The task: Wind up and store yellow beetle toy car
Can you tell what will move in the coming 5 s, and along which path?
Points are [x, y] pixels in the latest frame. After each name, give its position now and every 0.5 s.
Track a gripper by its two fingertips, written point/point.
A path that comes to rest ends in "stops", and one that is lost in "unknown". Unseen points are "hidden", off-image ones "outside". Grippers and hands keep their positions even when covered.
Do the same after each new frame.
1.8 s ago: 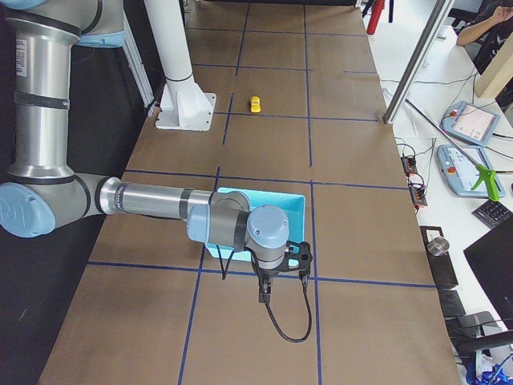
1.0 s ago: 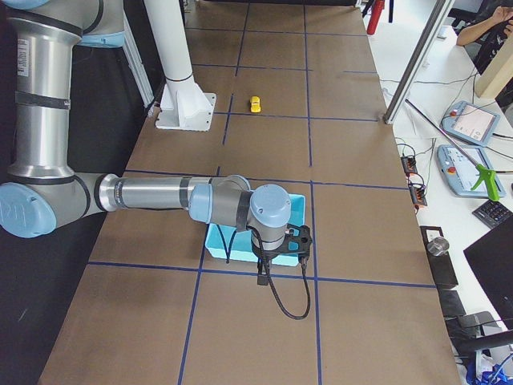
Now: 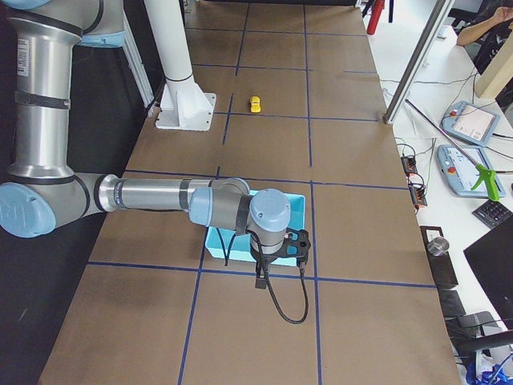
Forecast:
robot's left gripper: outside/[277, 5] [284, 3]/[279, 9] [292, 11]/[283, 18] [295, 28]/[283, 34] [280, 58]/[265, 62] [268, 84]/[252, 86] [263, 95]/[247, 96] [265, 104]/[248, 105] [262, 107]/[246, 109] [261, 111]/[245, 112] [260, 113]/[244, 114]

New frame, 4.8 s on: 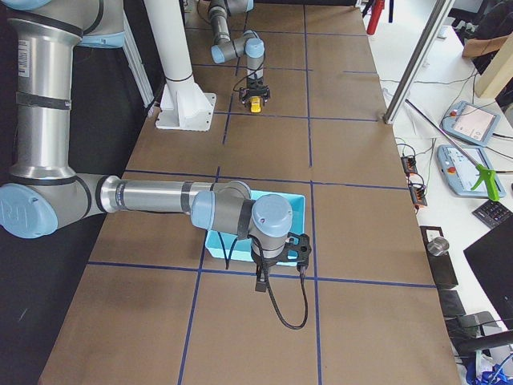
yellow beetle toy car: [255, 104] [255, 104] [256, 103] [259, 102] [263, 103] [266, 105] [267, 106] [267, 99] [265, 98] [264, 112] [262, 135]
robot's left gripper: [260, 113]/[244, 114] [260, 114]/[244, 115] [257, 115]/[248, 115] [261, 113]/[252, 113] [267, 113]/[258, 114] [269, 116]/[260, 117] [270, 117]/[260, 118] [268, 113]/[259, 113] [269, 99]/[258, 98] [274, 87]/[259, 88] [280, 78]/[265, 79]

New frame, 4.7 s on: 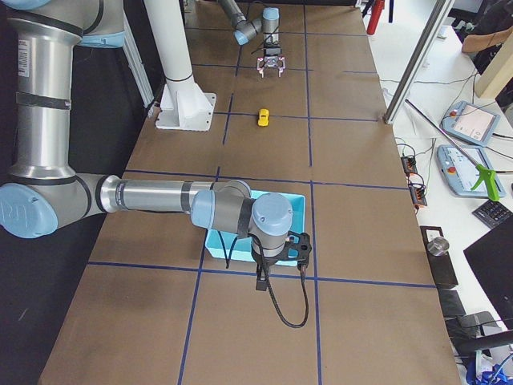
yellow beetle toy car: [263, 117] [261, 144] [259, 171] [258, 188] stops
robot's left gripper: [276, 85]/[261, 86] [280, 74]/[265, 75] [285, 57]/[271, 57] [292, 35]/[281, 38] [293, 14]/[287, 19] [289, 5]/[285, 13] outside/[279, 7] stops
robot's right gripper: [265, 253]/[262, 283] [265, 253]/[262, 283] [266, 251]/[263, 281] [269, 242]/[267, 272] [272, 213]/[276, 240] [274, 179]/[284, 202] [265, 166]/[281, 181] [254, 167]/[273, 173] [247, 175]/[268, 178] [246, 184]/[267, 186] [247, 188]/[266, 191]

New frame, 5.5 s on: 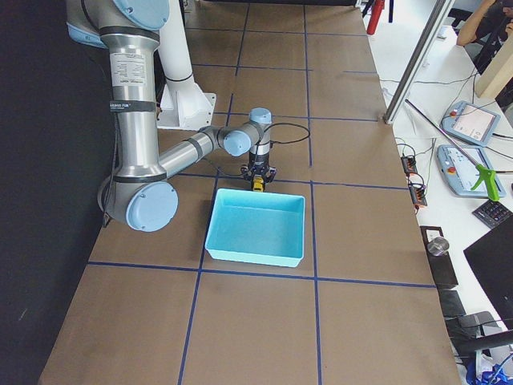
yellow beetle toy car: [258, 187] [257, 197] [257, 207] [256, 219] [255, 231] [254, 235] stops
robot's right gripper: [253, 187]/[264, 188] [252, 169]/[263, 170] [247, 190]/[259, 191] [252, 218]/[263, 218] [250, 230]/[261, 231] [249, 233]/[260, 235] [251, 233]/[263, 235] [247, 228]/[269, 231] [249, 218]/[272, 222] [250, 231]/[271, 247] [235, 249]/[243, 279]

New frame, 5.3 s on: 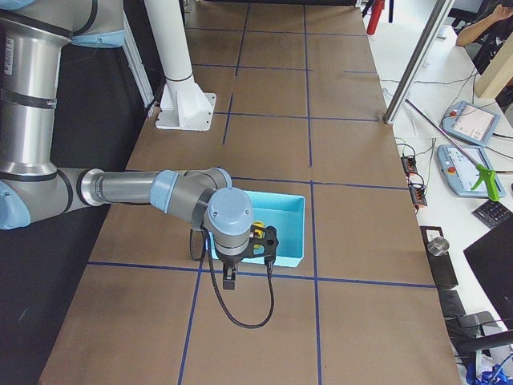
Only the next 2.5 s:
robot's right gripper: [234, 249]/[231, 281] [240, 257]/[230, 288] [244, 267]/[236, 299] [250, 258]/[244, 289] [260, 245]/[259, 274] [260, 244]/[259, 273]

